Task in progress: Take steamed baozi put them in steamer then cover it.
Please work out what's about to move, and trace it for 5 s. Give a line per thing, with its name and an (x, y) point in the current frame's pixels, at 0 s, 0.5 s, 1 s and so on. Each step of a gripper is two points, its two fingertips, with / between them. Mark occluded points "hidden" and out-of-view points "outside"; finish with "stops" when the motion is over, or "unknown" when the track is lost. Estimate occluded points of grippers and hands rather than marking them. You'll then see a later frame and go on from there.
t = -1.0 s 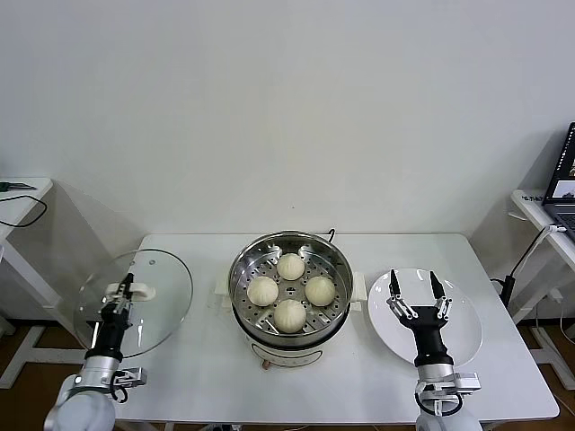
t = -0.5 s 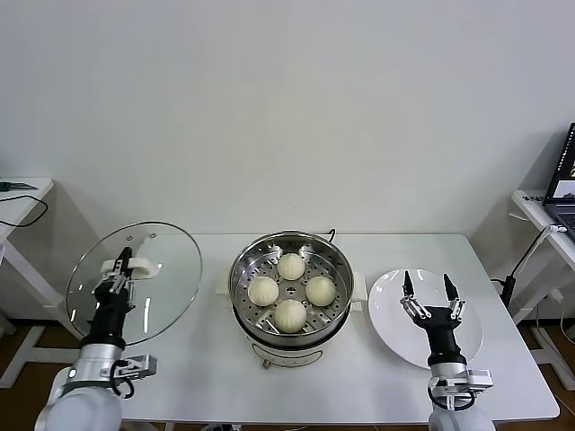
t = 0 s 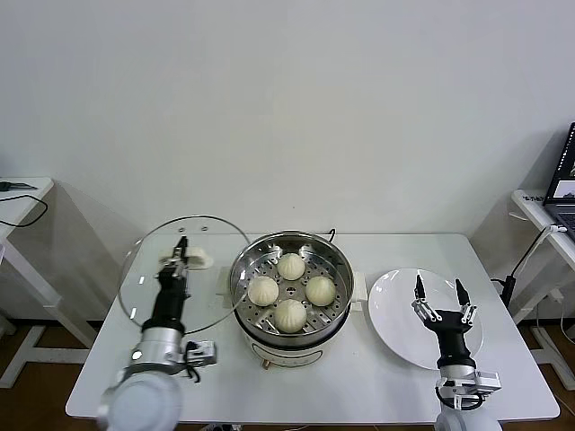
glass lid with white handle: (187, 274) (231, 276) (275, 277) (280, 279) (285, 280) (290, 282) stops
robot's left gripper: (178, 236)/(179, 240) (234, 234)/(235, 237) (273, 239)/(273, 243) (286, 239)/(286, 243) (291, 242)/(292, 245) (292, 244)/(292, 248) (292, 246)/(292, 249) (291, 244)/(291, 256) (272, 244)/(276, 269) (197, 241)/(229, 263) (143, 260)/(189, 271)
robot's right gripper: (460, 280)/(423, 276) (461, 284)/(424, 279) (458, 288)/(421, 283) (457, 291)/(420, 286) (454, 291)/(416, 287) (451, 291)/(414, 287) (449, 291)/(412, 287) (448, 291)/(411, 288) (446, 289)/(410, 287) (445, 284)/(409, 283) (446, 275)/(409, 274)

